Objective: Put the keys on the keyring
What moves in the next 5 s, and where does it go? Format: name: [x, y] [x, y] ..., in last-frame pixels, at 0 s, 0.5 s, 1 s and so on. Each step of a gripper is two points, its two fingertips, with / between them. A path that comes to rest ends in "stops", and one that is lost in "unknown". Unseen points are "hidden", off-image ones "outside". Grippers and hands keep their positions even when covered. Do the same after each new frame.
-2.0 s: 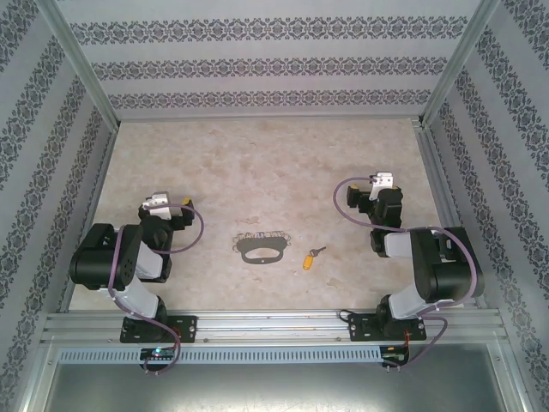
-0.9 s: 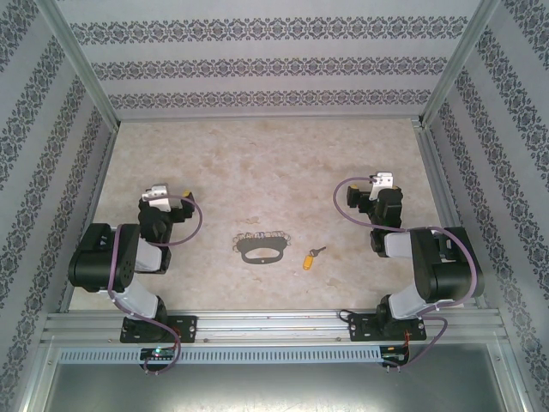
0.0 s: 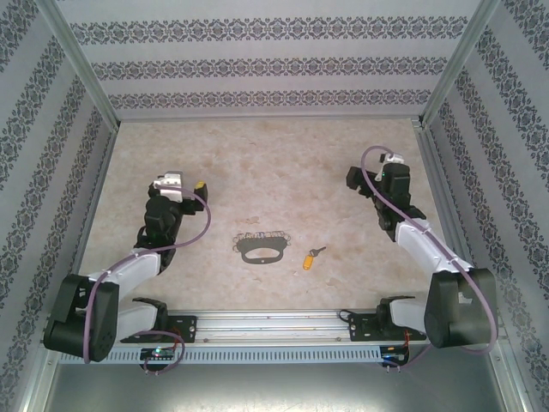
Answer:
grey metal plate with keyrings: [262, 247] [262, 247] [262, 247] [262, 247] [262, 247] [262, 247] [262, 247] [262, 247] [262, 242] [266, 222] [282, 193]
robot's left gripper: [168, 180]/[199, 182] [188, 186]/[214, 186] [201, 183]/[223, 186] [217, 187]/[235, 190] [222, 193]/[240, 195] [222, 195]/[242, 197] [222, 195]/[242, 197] [222, 194]/[242, 197] [223, 191]/[242, 194] [233, 164]/[255, 169] [238, 144]/[264, 152]
robot's right gripper: [355, 170]/[380, 178] [298, 215]/[321, 211] [290, 234]/[307, 229] [290, 244]/[301, 239] [288, 244]/[298, 240] [287, 244]/[292, 241] [287, 245]/[293, 242] [288, 245]/[292, 243] [289, 242]/[290, 242] [283, 208]/[283, 208] [286, 181]/[286, 181]

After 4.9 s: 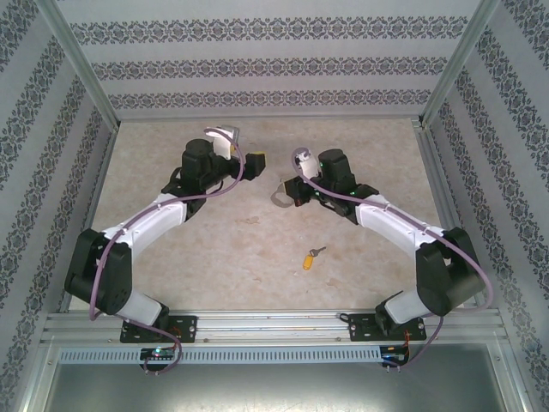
grey metal plate with keyrings: [282, 194] [282, 189] [281, 187] [279, 187] [272, 187] [276, 187] [278, 188] [275, 187] [273, 183] [277, 185] [277, 199]
robot's left gripper: [238, 145]/[264, 154] [242, 135]/[263, 143] [260, 143]/[268, 148] [268, 159]/[272, 161] [270, 161]/[272, 163] [271, 163]/[273, 165] [275, 166]/[276, 167] [275, 165]/[275, 165] [273, 167]/[273, 167] [276, 168]/[276, 169] [280, 175]/[280, 175]
robot's right gripper: [284, 184]/[285, 184] [285, 171]/[286, 171] [280, 170]/[280, 170] [276, 170]/[276, 170] [276, 170]/[276, 170] [277, 169]/[277, 169] [277, 169]/[277, 169] [277, 168]/[279, 166] [293, 169]/[302, 164] [304, 171]/[313, 167] [291, 181]/[296, 175]

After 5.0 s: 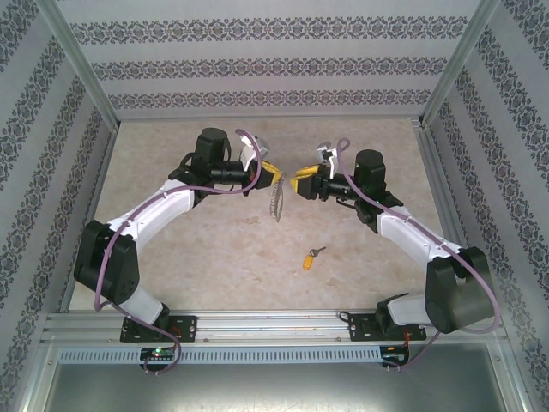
grey metal plate with keyrings: [277, 199] [286, 200] [288, 197] [285, 202] [286, 197] [296, 183] [294, 181] [288, 186] stops
robot's left gripper: [280, 175]/[280, 175] [284, 178]/[284, 179] [285, 181]/[285, 181] [285, 178]/[287, 181] [273, 164]/[281, 173] [281, 162]/[287, 171] [285, 155]/[289, 165] [285, 155]/[289, 164] [288, 159]/[290, 163] [289, 158]/[289, 159] [288, 166]/[288, 166]
robot's right gripper: [291, 181]/[296, 174] [287, 180]/[291, 174] [288, 179]/[290, 177] [289, 179]/[289, 178] [294, 175]/[295, 175] [301, 162]/[301, 161] [297, 159]/[298, 158] [295, 158]/[295, 158] [293, 158]/[293, 158] [292, 158]/[292, 158] [309, 153]/[314, 148]

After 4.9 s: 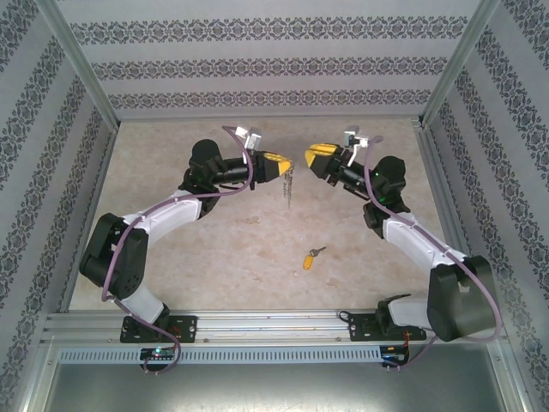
grey metal plate with keyrings: [288, 185] [287, 193] [287, 200] [286, 197] [286, 191] [292, 190] [293, 185] [288, 184] [285, 189] stops
robot's left gripper: [289, 163]/[289, 163] [288, 172]/[288, 172] [289, 174]/[289, 174] [289, 175]/[289, 175] [288, 173]/[288, 175] [274, 147]/[281, 158] [281, 154]/[284, 163] [284, 158]/[285, 166] [285, 159]/[286, 167] stops
robot's right gripper: [306, 153]/[310, 148] [300, 173]/[305, 165] [292, 182]/[295, 175] [289, 179]/[291, 174] [290, 178]/[290, 177] [294, 170]/[294, 169] [297, 163]/[297, 163] [293, 167]/[294, 166] [290, 170]/[290, 169] stops

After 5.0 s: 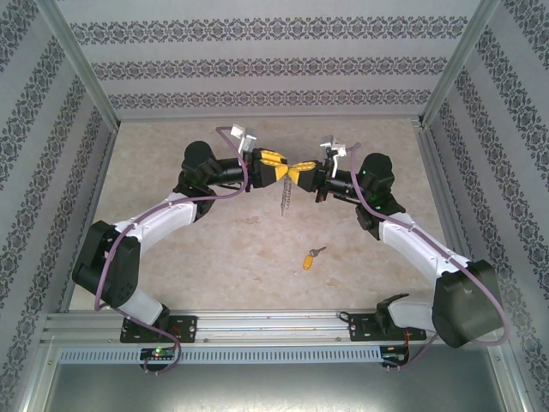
grey metal plate with keyrings: [286, 192] [286, 192] [286, 190] [285, 192] [281, 193] [283, 200] [289, 195] [294, 192] [292, 191] [287, 194] [284, 207]
robot's left gripper: [287, 162]/[287, 168] [287, 163]/[287, 168] [288, 167]/[288, 167] [285, 170]/[285, 170] [281, 169]/[281, 169] [282, 178]/[282, 178] [288, 174]/[288, 174] [294, 169]/[294, 169] [292, 163]/[292, 163] [290, 172]/[290, 172] [288, 178]/[288, 178]
robot's right gripper: [289, 171]/[289, 171] [289, 171]/[289, 171] [289, 171]/[289, 171] [318, 174]/[328, 166] [322, 191]/[334, 192] [321, 199]/[333, 202] [320, 200]/[333, 203] [319, 198]/[332, 201] [317, 197]/[330, 200] [314, 190]/[327, 192] [314, 190]/[326, 189]

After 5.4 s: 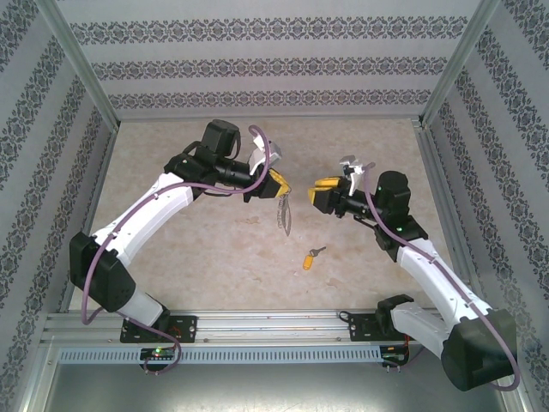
grey metal plate with keyrings: [284, 213] [286, 211] [289, 210] [288, 211] [290, 204] [293, 195] [292, 195] [294, 196] [294, 196] [292, 203] [290, 210]
robot's left gripper: [287, 189]/[287, 189] [289, 191]/[289, 191] [290, 190]/[290, 191] [291, 187]/[291, 188] [281, 162]/[286, 173] [286, 169]/[288, 177] [290, 167]/[290, 173] [292, 170]/[293, 176] [294, 174]/[294, 174] [295, 179]/[295, 179] [291, 187]/[291, 187]
robot's right gripper: [308, 191]/[315, 184] [298, 195]/[301, 187] [292, 197]/[293, 191] [290, 192]/[291, 191] [297, 183]/[297, 183] [299, 177]/[299, 176] [299, 174]/[299, 173] [297, 175]/[297, 174] [297, 175]/[297, 174] [311, 174]/[315, 167] [299, 188]/[301, 180]

